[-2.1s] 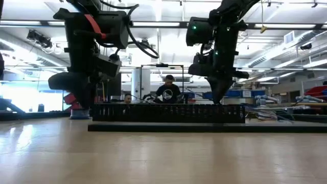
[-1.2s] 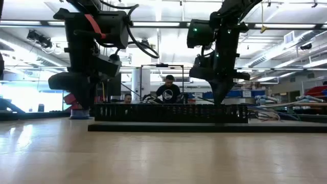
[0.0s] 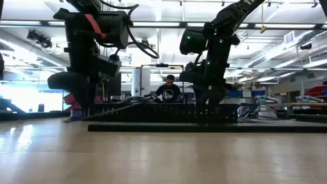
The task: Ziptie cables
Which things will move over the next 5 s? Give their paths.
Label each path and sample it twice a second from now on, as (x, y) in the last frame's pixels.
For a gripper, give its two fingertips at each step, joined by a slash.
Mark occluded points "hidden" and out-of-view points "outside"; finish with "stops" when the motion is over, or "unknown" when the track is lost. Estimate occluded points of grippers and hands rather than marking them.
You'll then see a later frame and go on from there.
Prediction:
black slotted cable duct: (159, 112) (159, 112) (159, 112) (159, 112) (159, 112) (159, 112) (159, 112) (165, 113) (167, 113) (163, 113) (162, 113)
bundle of cables: (194, 106) (194, 106) (194, 106) (194, 106) (194, 106) (194, 106) (194, 106) (200, 107) (202, 107) (200, 107) (199, 107)
black zip tie: (143, 103) (144, 103) (146, 103) (144, 103) (141, 104) (138, 104) (137, 104) (156, 104) (164, 103) (157, 102) (153, 101)
left gripper: (85, 116)/(90, 114) (86, 116)/(92, 114) (86, 104)/(94, 103) (85, 96)/(93, 95) (84, 95)/(90, 93) (82, 93)/(87, 91) (83, 92)/(87, 90) (84, 91)/(89, 89) stops
right gripper: (199, 116)/(211, 116) (186, 90)/(199, 93) (170, 57)/(181, 64) (168, 55)/(176, 63) (175, 74)/(182, 79) (182, 93)/(187, 94) (189, 105)/(193, 105) (211, 115)/(214, 115) (220, 117)/(224, 117) (215, 112)/(219, 112) (185, 89)/(193, 93)

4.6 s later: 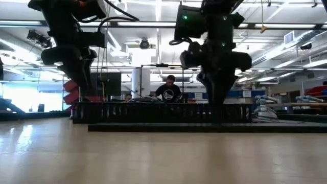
bundle of cables: (199, 107) (199, 107) (199, 107) (199, 107) (199, 107) (199, 107) (199, 107) (198, 107) (196, 105) stops
black zip tie: (156, 102) (152, 101) (148, 100) (148, 100) (148, 101) (149, 102) (152, 103) (161, 105) (166, 97) (168, 90) (158, 96)
left gripper: (86, 91)/(91, 89) (86, 91)/(91, 89) (86, 91)/(91, 89) (83, 92)/(89, 90) (79, 93)/(87, 90) stops
right gripper: (214, 111)/(218, 111) (178, 83)/(186, 88) (143, 56)/(155, 65) (132, 72)/(147, 82) (131, 80)/(147, 89) (136, 102)/(151, 106) (143, 104)/(150, 106) (145, 105)/(149, 105) (150, 98)/(154, 98) (150, 94)/(154, 94) (147, 97)/(152, 97)

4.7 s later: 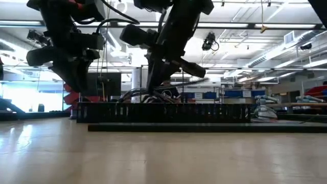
black slotted cable duct: (163, 113) (163, 113) (163, 113) (163, 113) (163, 113) (177, 113) (191, 113) stops
black zip tie: (167, 88) (152, 101) (143, 116) (143, 116) (143, 116) (156, 116) (170, 116) (170, 116) (168, 116) (173, 108) (175, 105)
left gripper: (78, 93)/(87, 90) (78, 93)/(86, 90) (78, 93)/(86, 90) (79, 93)/(87, 91) (130, 97)/(134, 85) (146, 91)/(154, 82) (162, 86)/(175, 80) (175, 112)/(189, 106) (173, 114)/(186, 113) (175, 108)/(187, 105) (179, 104)/(185, 103)
right gripper: (147, 93)/(151, 93) (146, 100)/(152, 101) (119, 74)/(135, 89) (146, 57)/(159, 65) (219, 50)/(227, 47) (243, 53)/(248, 51) (266, 56)/(269, 56) (274, 57)/(278, 57) stops

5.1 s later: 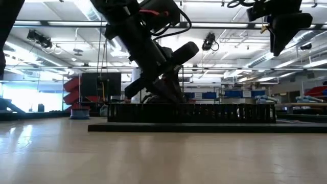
black zip tie: (175, 104) (170, 111) (172, 106) (172, 108) (171, 113) (169, 114) stops
left gripper: (180, 104)/(184, 103) (173, 106)/(177, 105) (173, 101)/(177, 100) (174, 103)/(178, 101) (175, 106)/(179, 105) stops
right gripper: (274, 56)/(277, 56) (275, 56)/(278, 56) (275, 56)/(278, 56) (274, 56)/(277, 56) (273, 56)/(276, 56) (268, 55)/(271, 56) (238, 55)/(241, 55) (221, 70)/(227, 70) (209, 89)/(218, 89) (198, 102)/(209, 102) (188, 109)/(200, 110)

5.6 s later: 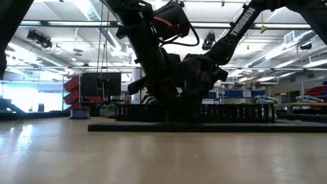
black zip tie: (169, 116) (169, 116) (168, 116) (161, 117) (159, 117) (157, 117) (158, 118) (162, 117) stops
left gripper: (173, 107)/(177, 106) (173, 107)/(177, 106) (174, 107)/(178, 106) (173, 108)/(177, 106) (170, 109)/(175, 107) stops
right gripper: (176, 118)/(188, 119) (174, 118)/(184, 119) (175, 117)/(181, 118) (180, 118)/(186, 118) (181, 118)/(187, 119) (181, 118)/(187, 118) (183, 117)/(191, 117) (206, 89)/(216, 88) (199, 96)/(205, 95) (191, 102)/(195, 102) (190, 105)/(195, 106)

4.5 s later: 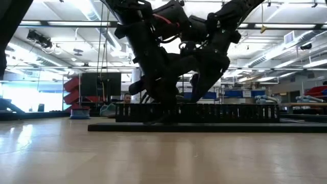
black zip tie: (162, 117) (165, 117) (163, 116) (163, 116) (164, 116) (165, 116) (167, 116) (169, 115) stops
right gripper: (191, 102)/(195, 102) (190, 105)/(195, 106) (190, 98)/(197, 97) (198, 111)/(205, 112) (194, 109)/(199, 110) (189, 107)/(194, 108) (188, 106)/(192, 107) (188, 106)/(191, 107) (187, 106)/(191, 107) (186, 107)/(189, 108) (184, 107)/(188, 108)

